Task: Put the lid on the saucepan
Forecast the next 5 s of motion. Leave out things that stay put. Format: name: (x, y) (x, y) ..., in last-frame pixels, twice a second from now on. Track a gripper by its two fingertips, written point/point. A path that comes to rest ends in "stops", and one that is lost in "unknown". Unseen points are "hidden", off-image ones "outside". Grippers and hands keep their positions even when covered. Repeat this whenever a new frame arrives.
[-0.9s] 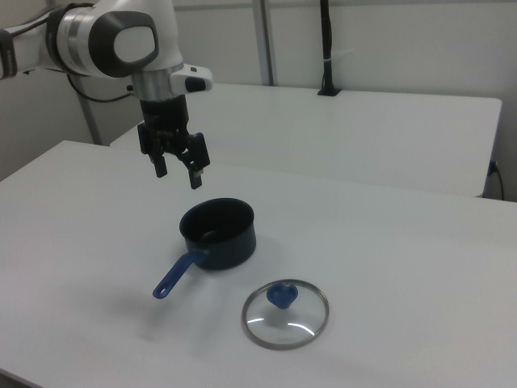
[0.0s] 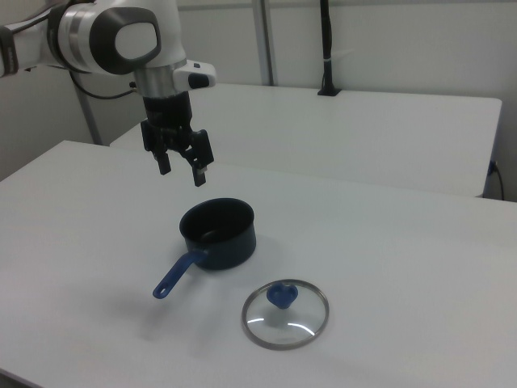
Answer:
glass lid with blue knob: (286, 314) (286, 314) (286, 314) (286, 314) (286, 314) (287, 314) (288, 314) (292, 316) (297, 307) (302, 295) (285, 266)
robot gripper: (166, 173)/(200, 185) (194, 187)/(231, 200) (223, 201)/(261, 215) (245, 247)/(286, 259) (258, 277)/(298, 288) (263, 288)/(299, 296) (267, 298)/(300, 305) (272, 297)/(303, 304) (277, 289)/(307, 295) (282, 278)/(312, 284) (266, 248)/(296, 255)

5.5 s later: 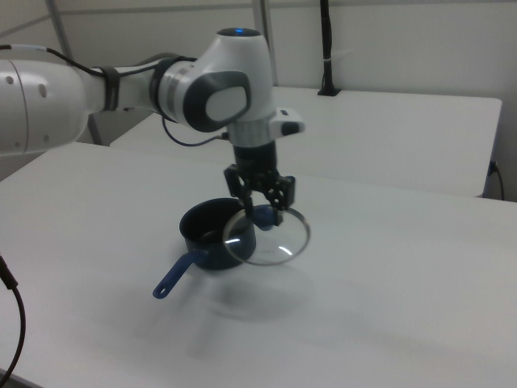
glass lid with blue knob: (267, 235) (230, 226) (218, 219) stops
robot gripper: (250, 217)/(277, 224) (214, 209)/(238, 214) (202, 203)/(226, 207) (202, 200)/(227, 204) (202, 201)/(226, 205) (201, 202)/(226, 205) (200, 201)/(226, 204) (199, 200)/(226, 204) (188, 193)/(218, 199) (178, 186)/(209, 195) (169, 179)/(202, 192)

